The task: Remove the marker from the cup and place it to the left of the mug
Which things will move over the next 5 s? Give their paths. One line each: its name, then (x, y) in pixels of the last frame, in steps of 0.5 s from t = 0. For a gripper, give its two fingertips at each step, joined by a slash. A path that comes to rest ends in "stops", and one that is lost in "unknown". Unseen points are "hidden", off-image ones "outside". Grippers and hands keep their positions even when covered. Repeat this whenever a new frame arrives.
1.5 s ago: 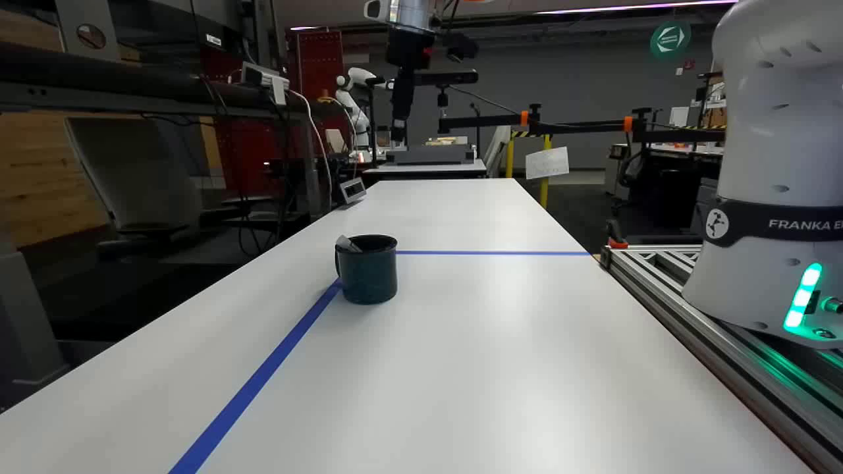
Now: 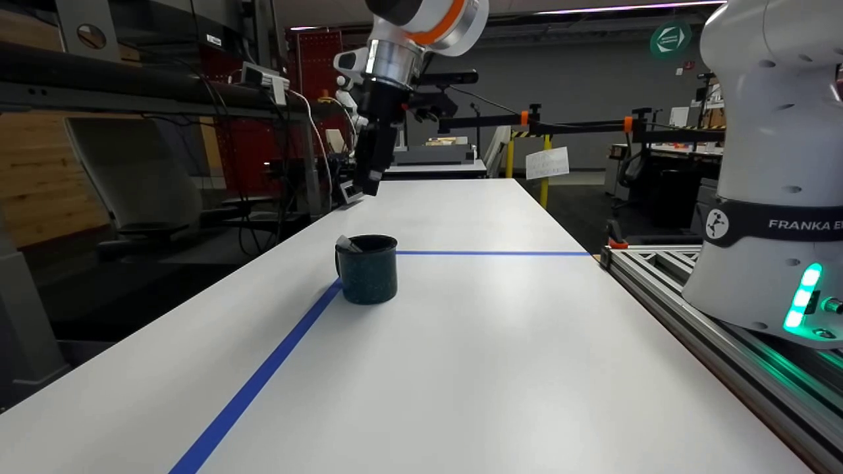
white marker with orange-brown cap: (364, 259) (364, 259) (364, 259) (364, 259) (363, 259) (363, 259) (362, 259) (361, 259) (357, 257) (360, 235) (361, 225)
gripper: (358, 186)/(370, 194) (356, 209)/(367, 219) (356, 215)/(367, 225) (359, 231)/(367, 240) (356, 235)/(360, 241) (351, 244)/(354, 250) (351, 243)/(354, 250) (349, 249)/(352, 252) (344, 246)/(347, 249) (346, 224)/(351, 227) (346, 215)/(352, 218)

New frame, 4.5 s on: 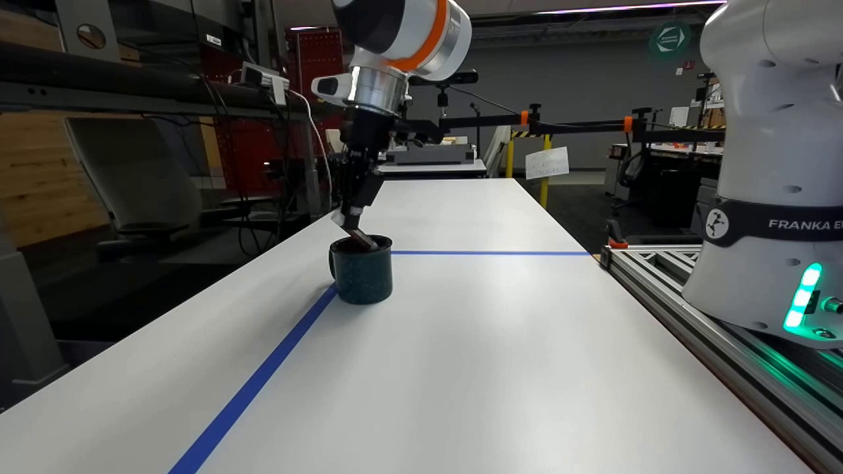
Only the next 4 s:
white marker with orange-brown cap: (360, 236) (361, 226) (372, 246) (377, 283) (363, 309) (359, 316) (355, 324) stops
gripper: (346, 226)/(351, 229) (346, 214)/(353, 218) (358, 236)/(367, 239) (367, 282)/(377, 285) (344, 314)/(355, 318) (335, 332)/(356, 338) (313, 290)/(348, 305) (330, 230)/(340, 241) (337, 216)/(327, 228)

